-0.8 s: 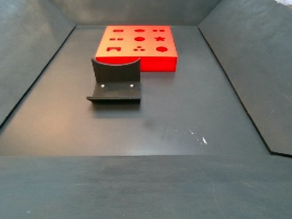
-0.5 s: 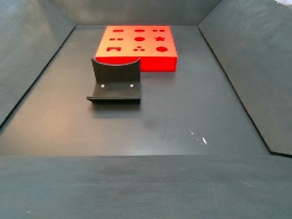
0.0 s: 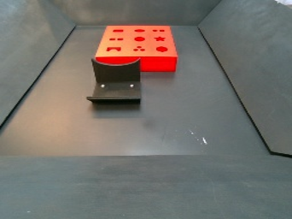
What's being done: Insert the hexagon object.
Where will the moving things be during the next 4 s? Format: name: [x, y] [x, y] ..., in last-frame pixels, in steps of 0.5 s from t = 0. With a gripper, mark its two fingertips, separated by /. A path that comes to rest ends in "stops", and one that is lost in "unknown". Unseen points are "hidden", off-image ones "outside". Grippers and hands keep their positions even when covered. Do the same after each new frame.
brown hexagonal peg: hidden [148, 0] [153, 11] [157, 22] [161, 28] [164, 29] [165, 32] [164, 37] [164, 41]
robot gripper: outside outside outside outside [154, 24]/[166, 21] [158, 25]/[169, 22] [158, 28]/[169, 25] [158, 33]/[168, 29] [158, 37]/[169, 33]

